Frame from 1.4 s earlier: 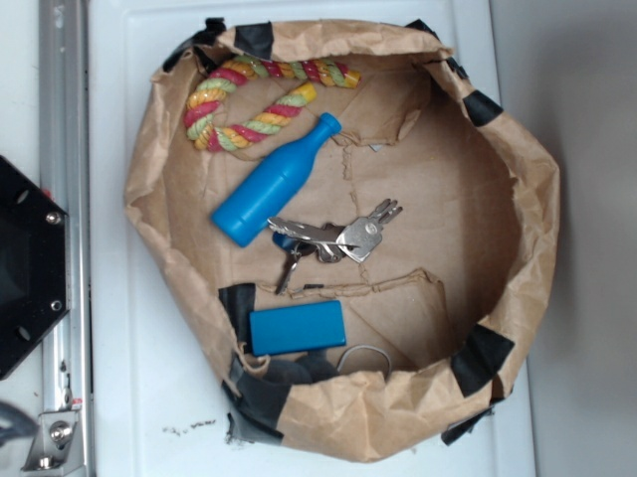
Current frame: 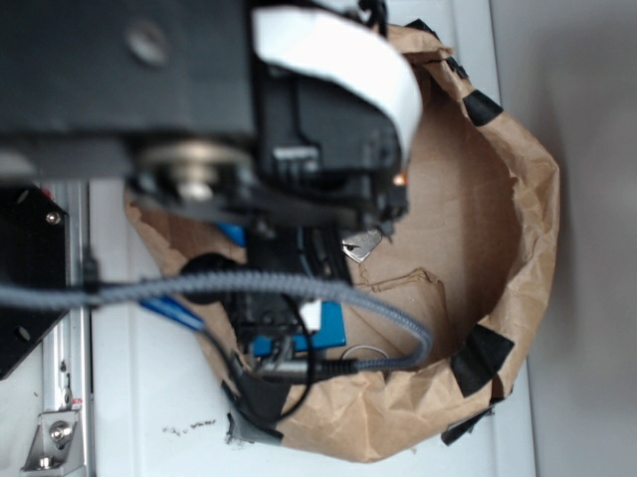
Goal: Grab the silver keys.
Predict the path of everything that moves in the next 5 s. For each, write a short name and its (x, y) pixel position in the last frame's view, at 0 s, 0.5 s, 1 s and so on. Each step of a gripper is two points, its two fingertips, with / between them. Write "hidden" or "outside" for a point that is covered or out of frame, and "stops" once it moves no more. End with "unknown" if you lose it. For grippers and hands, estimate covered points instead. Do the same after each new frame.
robot's right gripper: (298, 189)/(287, 318) (360, 210)/(331, 312) (362, 210)/(333, 311) (362, 210)/(333, 311) (318, 194)/(287, 283) (327, 195)/(299, 283) (340, 205)/(313, 292) (372, 236)/(355, 302) (374, 254)/(367, 281) (377, 261)/(371, 283) (360, 269)/(354, 293)

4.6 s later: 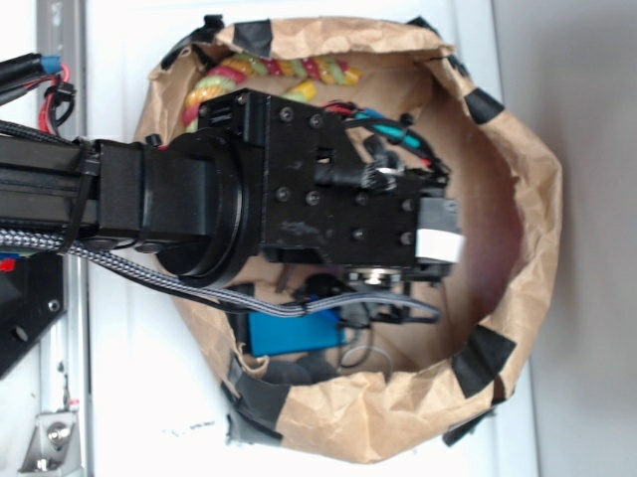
robot's right gripper: (371, 258)/(365, 280) (363, 276)/(357, 302) (381, 247)/(376, 278) (344, 220)/(325, 280) (352, 222)/(321, 310) (344, 219)/(314, 300) (340, 238)/(322, 291) (333, 254)/(326, 277) (338, 254)/(332, 276) (385, 271)/(380, 299) (369, 261)/(362, 290)

